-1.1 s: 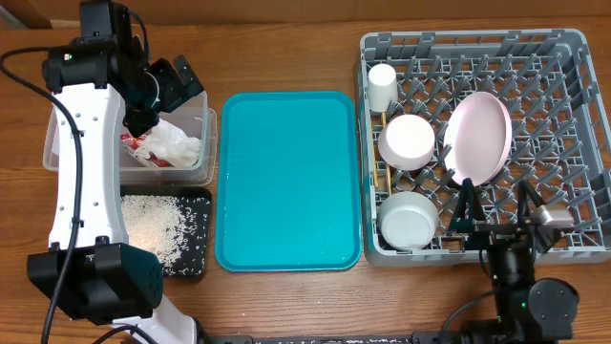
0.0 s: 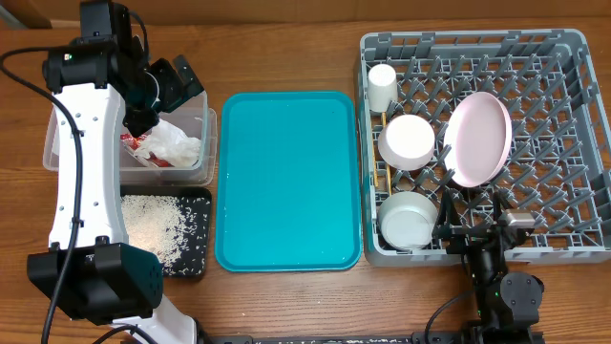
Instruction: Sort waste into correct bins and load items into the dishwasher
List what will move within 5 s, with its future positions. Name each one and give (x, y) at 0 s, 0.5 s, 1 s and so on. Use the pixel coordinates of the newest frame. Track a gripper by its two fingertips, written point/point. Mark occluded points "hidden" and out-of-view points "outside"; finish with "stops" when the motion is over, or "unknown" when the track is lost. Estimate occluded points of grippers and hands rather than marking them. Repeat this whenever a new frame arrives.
robot's left gripper: (161, 120)/(201, 90) (161, 120)/(201, 90) (161, 120)/(201, 90) (167, 117)/(209, 88) (132, 142)/(187, 113) (99, 251)/(161, 221) (125, 260)/(178, 233) (156, 202)/(201, 190) (157, 198)/(200, 190) (165, 206)/(210, 199) (168, 202)/(219, 203)

